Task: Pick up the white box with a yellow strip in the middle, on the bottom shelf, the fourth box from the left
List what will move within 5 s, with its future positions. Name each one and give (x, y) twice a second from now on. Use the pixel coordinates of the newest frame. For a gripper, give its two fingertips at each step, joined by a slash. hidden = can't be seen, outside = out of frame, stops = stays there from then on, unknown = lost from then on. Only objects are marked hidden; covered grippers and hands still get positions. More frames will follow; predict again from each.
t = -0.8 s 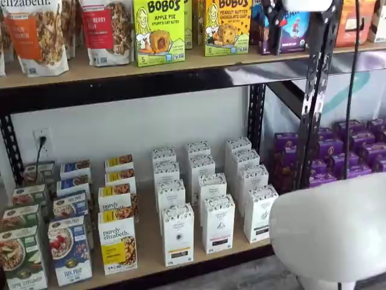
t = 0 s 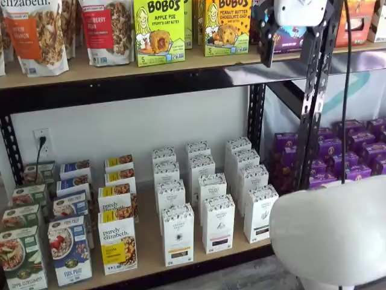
gripper: (268, 60)/(304, 59) (263, 75)/(298, 73) (253, 92)/(287, 89) (243, 102)/(276, 99) (232, 120)/(264, 118) (225, 143)/(256, 139) (220, 161)/(250, 157) (213, 180)/(241, 174) (206, 184)/(232, 178) (203, 188)/(228, 183) (200, 196)/(224, 192)

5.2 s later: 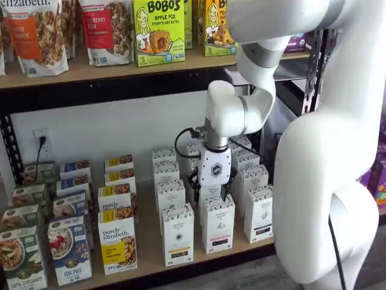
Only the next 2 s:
gripper: (198, 200)/(222, 196) (194, 205)/(218, 200) (192, 209)/(214, 204) (191, 209)/(213, 204) (185, 206)/(207, 202)

